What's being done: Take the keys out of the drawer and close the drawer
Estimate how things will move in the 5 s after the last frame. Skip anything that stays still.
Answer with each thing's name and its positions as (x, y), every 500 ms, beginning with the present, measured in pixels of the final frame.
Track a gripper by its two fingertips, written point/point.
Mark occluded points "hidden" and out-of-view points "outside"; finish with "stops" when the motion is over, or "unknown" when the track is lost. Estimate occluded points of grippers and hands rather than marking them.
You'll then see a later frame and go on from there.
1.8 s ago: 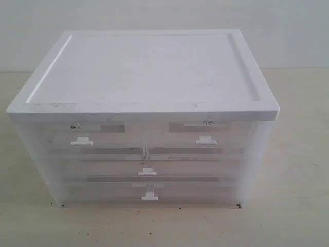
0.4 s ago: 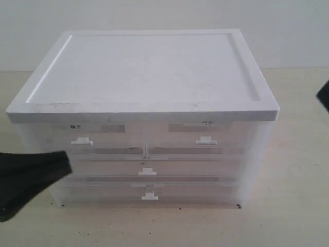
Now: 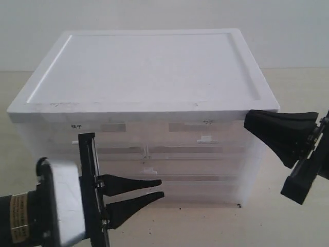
wide clear plastic drawer: (148, 160) (150, 157) (150, 157) (150, 156) (151, 154) (151, 156) (151, 158) (151, 158) (151, 154) stops
robot's left gripper: (163, 185)/(165, 195) (160, 177)/(161, 197) (169, 180)/(170, 199) (156, 167)/(158, 185) (153, 161)/(155, 177) (153, 166)/(154, 169) (155, 194)/(155, 197) (151, 178)/(153, 202) (150, 157)/(153, 178) (150, 164)/(150, 166) (152, 200)/(152, 202)
robot's right gripper: (242, 116)/(242, 116) (236, 118)/(236, 118) stops

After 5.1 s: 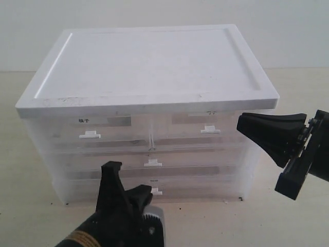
wide clear plastic drawer: (151, 152) (150, 150) (150, 147) (149, 146) (149, 146) (149, 146) (149, 149) (149, 154) (150, 156) (153, 163) (156, 172)
bunch of keys with blue fob: hidden hidden hidden hidden hidden hidden hidden hidden (129, 136) (129, 142) (129, 149)
robot's left gripper: (148, 191)/(149, 193) (148, 186)/(149, 189) (161, 184)/(161, 187) (156, 162)/(159, 183) (156, 146)/(158, 164) (154, 155)/(154, 158) (157, 170)/(157, 173) (160, 196)/(160, 199) (155, 166)/(157, 171) (140, 152)/(147, 188) (144, 156)/(146, 167)

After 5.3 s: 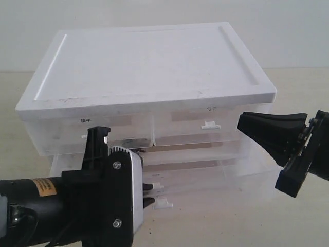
wide clear plastic drawer: (158, 178) (160, 183) (162, 189) (163, 192) (163, 192) (165, 196) (167, 202) stops
bunch of keys with blue fob: (129, 153) (131, 160) (134, 167) (135, 171) (135, 171) (135, 177) (136, 187) stops
robot's left gripper: (151, 190)/(152, 197) (153, 219)/(153, 226) (160, 194)/(164, 235) (142, 151)/(166, 190) (153, 200)/outside outside (159, 235)/outside (120, 142)/(155, 180) (110, 172)/(147, 194) (118, 169)/(154, 190) (127, 172)/(149, 186)

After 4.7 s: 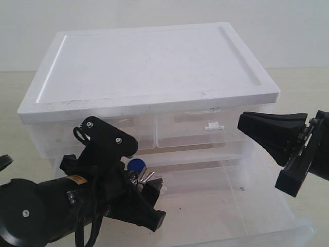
wide clear plastic drawer: (167, 202) (167, 202) (167, 202) (167, 202) (167, 202) (167, 202) (167, 202) (167, 202) (162, 185) (157, 165) (155, 153)
bunch of keys with blue fob: (136, 186) (137, 189) (138, 192) (137, 196) (129, 165) (104, 150) (28, 131) (6, 162) (6, 173) (9, 179) (35, 187)
robot's left gripper: (119, 169)/(155, 190) (133, 174)/(143, 182) (146, 170)/(151, 175) (155, 177)/(159, 184) (144, 134)/(149, 141) (120, 107)/(126, 115) (36, 81)/(42, 87) outside/(0, 120) (1, 131)/(8, 134) (5, 137)/(12, 139) (33, 162)/(38, 166)
robot's right gripper: (236, 118)/(236, 118) (235, 118)/(236, 118) (235, 118)/(236, 118) (235, 118)/(236, 118) (232, 119)/(232, 119) (246, 69)/(246, 68) (190, 166)/(190, 166) outside (173, 226)/(173, 226) (192, 169)/(192, 169) (196, 155)/(196, 155)

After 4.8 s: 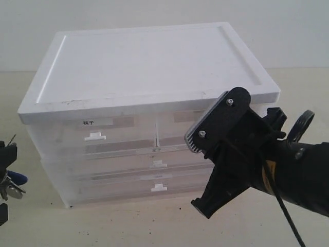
white plastic drawer cabinet: (150, 111) (150, 111) (150, 111) (150, 110) (150, 110) (148, 108) (146, 104) stops
wide clear plastic drawer: (155, 153) (155, 153) (155, 152) (155, 152) (155, 152) (153, 149) (149, 143) (147, 140) stops
bunch of keys with blue fob: (10, 182) (72, 195) (135, 207) (152, 213) (159, 216) (162, 218) stops
robot's left gripper: (8, 146)/(14, 149) (87, 197)/(91, 203) (142, 193)/(145, 199) (168, 186)/(171, 191) (162, 172)/(174, 192) (161, 181)/(164, 186) (112, 152)/(114, 154) (110, 131)/(113, 132) outside outside outside
robot's right gripper: (202, 148)/(202, 148) (189, 150)/(189, 150) (196, 139)/(196, 139) (196, 139)/(196, 139) (196, 140)/(196, 140) (193, 143)/(193, 143) (188, 133)/(188, 133) (192, 120)/(192, 120) (289, 70)/(289, 70) outside outside

